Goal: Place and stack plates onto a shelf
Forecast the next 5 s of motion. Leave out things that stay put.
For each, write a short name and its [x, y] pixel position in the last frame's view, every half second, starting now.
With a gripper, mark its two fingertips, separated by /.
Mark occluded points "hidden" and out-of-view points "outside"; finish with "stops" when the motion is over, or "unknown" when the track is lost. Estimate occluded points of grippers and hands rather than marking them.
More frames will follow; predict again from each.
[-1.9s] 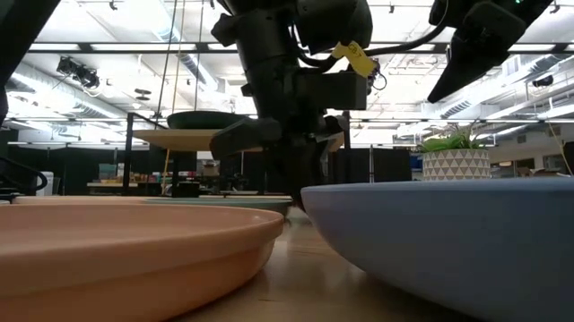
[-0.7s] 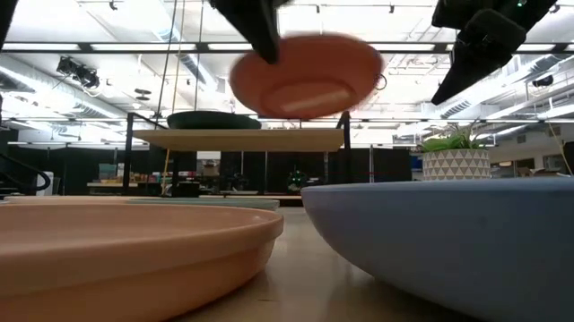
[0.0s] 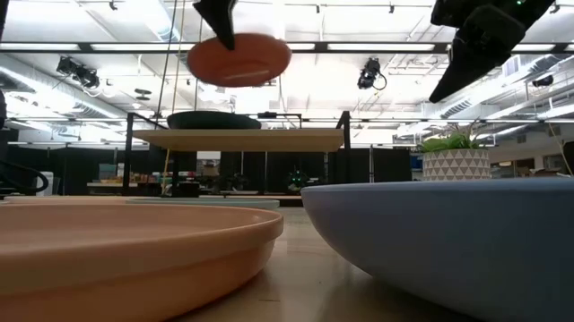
orange plate: [239, 60] [208, 97] [216, 109] [214, 114] [213, 116] [213, 116] [213, 116] [213, 116] hidden hidden hidden
robot's left gripper: [232, 49]/[232, 49] [207, 90]/[207, 90] [214, 106]/[214, 106] [215, 106]/[215, 107] [232, 71]/[226, 70] [76, 119]/[54, 111] [107, 139]/[91, 132] [278, 132]/[263, 128] [308, 159]/[287, 166] [330, 163]/[293, 181] [352, 181]/[315, 203]

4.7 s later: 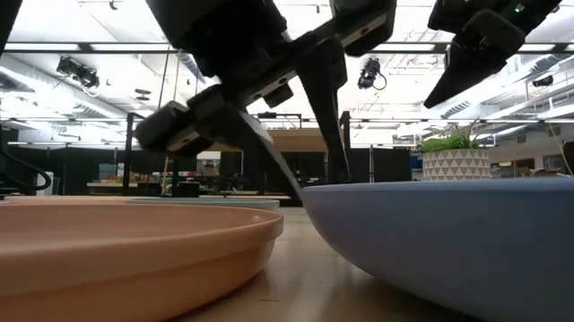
orange plate: hidden hidden hidden [213, 116] hidden hidden [213, 116] [213, 116] [213, 116] [208, 116] [201, 115]
blue plate: [475, 243] [474, 243] [472, 243] [470, 242] [461, 242] [457, 236] [440, 166] [349, 64] [239, 64] [210, 94] [201, 109]
dark green plate: hidden hidden hidden [213, 121] [213, 121] [213, 121] [213, 121] [213, 121] [213, 121] [208, 121] [200, 121]
robot's left gripper: [343, 176]/[302, 199] [354, 190]/[318, 210] [363, 183]/[328, 204] [351, 187]/[321, 205] [343, 211]/[314, 229] [336, 223]/[321, 231] [320, 172]/[318, 173] [248, 66]/[246, 67] [196, 63]/[195, 63] [190, 98]/[190, 98] [191, 102]/[190, 103]

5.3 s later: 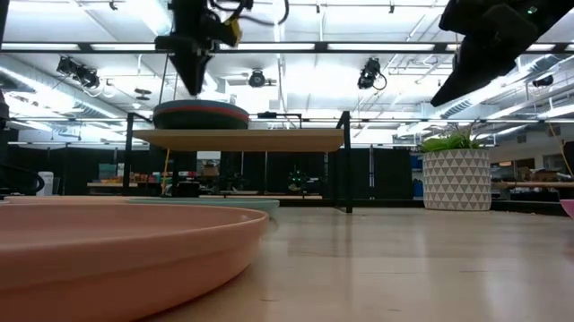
magenta plate: [569, 207] [569, 207] [569, 207] [544, 211] [520, 214] [483, 179] [460, 145] [453, 135] [398, 104] [312, 57] [238, 29]
robot's left gripper: [197, 93]/[193, 95] [250, 47]/[245, 42] [233, 74]/[220, 69] [229, 69]/[216, 62] [257, 86]/[238, 92] [317, 112]/[289, 136] [354, 126]/[325, 155] [361, 128]/[341, 147] [353, 135]/[346, 142] [273, 79]/[267, 83] [204, 20]/[203, 22]
robot's right gripper: [433, 103]/[433, 104] [509, 162]/[501, 165] [570, 196]/[543, 200] [563, 219]/[552, 219] [490, 205]/[489, 205] [430, 185]/[430, 186] [411, 170]/[411, 171] [405, 163]/[405, 164] [403, 151]/[400, 160] [426, 98]/[422, 109] [424, 93]/[420, 103]

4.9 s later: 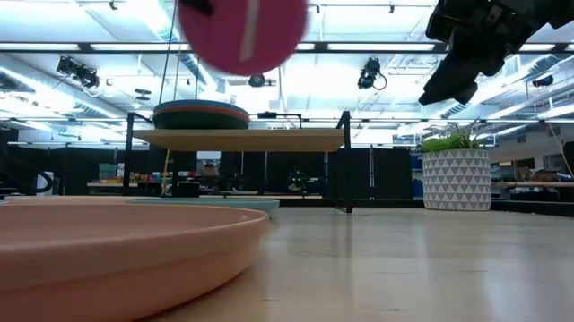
magenta plate: [243, 20] [215, 68] [203, 90] [201, 103] [201, 106] [201, 106] [201, 106] [201, 106] hidden hidden hidden
light green plate: [203, 207] [203, 207] [203, 207] [203, 207] [203, 207] [203, 207] [203, 207] [205, 207] [210, 207] [229, 182] [258, 138]
robot's left gripper: [214, 8]/[212, 9] [198, 67]/[198, 69] [188, 92]/[186, 95] [194, 82]/[190, 90] [213, 43]/[200, 32] [157, 105]/[135, 98] [179, 175]/[163, 179] [182, 197]/[165, 203] [177, 210]/[171, 213] [184, 170]/[183, 170] [260, 29]/[259, 29]
robot's right gripper: [424, 92]/[421, 102] [424, 105]/[421, 114] [424, 108]/[421, 116] [424, 107]/[421, 116] [429, 115]/[424, 123] [417, 115]/[413, 125] [408, 134]/[403, 141] [402, 149]/[396, 155] [400, 148]/[394, 154] [404, 139]/[397, 146] [412, 125]/[407, 131]

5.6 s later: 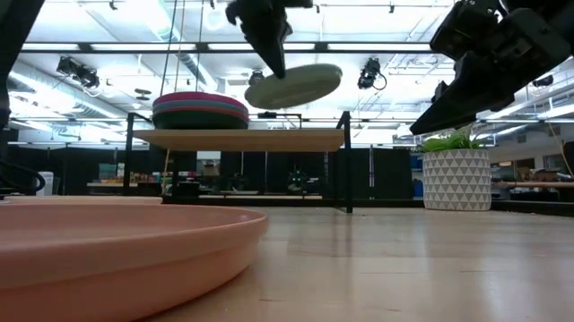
light green plate: [293, 87] [292, 94] [290, 100] [286, 105] [283, 116] [287, 121] stops
robot's left gripper: [281, 76]/[281, 76] [287, 83]/[286, 83] [279, 88]/[279, 88] [273, 92]/[273, 92] [277, 109]/[277, 109] [280, 110]/[280, 110] [281, 104]/[279, 104] [254, 63]/[246, 52] [174, 164]/[162, 157] [164, 188]/[148, 183] [167, 205]/[149, 203]
robot's right gripper: [416, 124]/[410, 131] [421, 120]/[415, 127] [422, 120]/[415, 127] [419, 116]/[413, 123] [418, 113]/[411, 120] [417, 112]/[411, 119] [417, 112]/[411, 119] [419, 115]/[412, 122] [414, 110]/[408, 118] stops

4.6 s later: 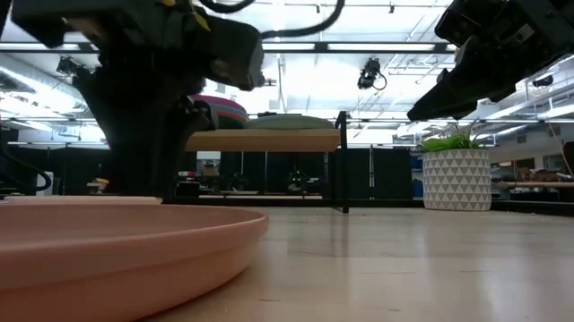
peach plate: [111, 258] [111, 258] [111, 258] [122, 214] [199, 44] [282, 61] [299, 67] [293, 108] [291, 111] [289, 117] [289, 116]
robot's left gripper: [162, 197]/[145, 193] [168, 204]/[150, 203] [165, 217]/[154, 217] [177, 198]/[177, 198] [240, 84]/[240, 84] [272, 69]/[272, 69] [282, 68]/[282, 68] [280, 104]/[280, 104] [277, 107]/[277, 106] [278, 106]/[281, 105] [305, 89]/[303, 84]

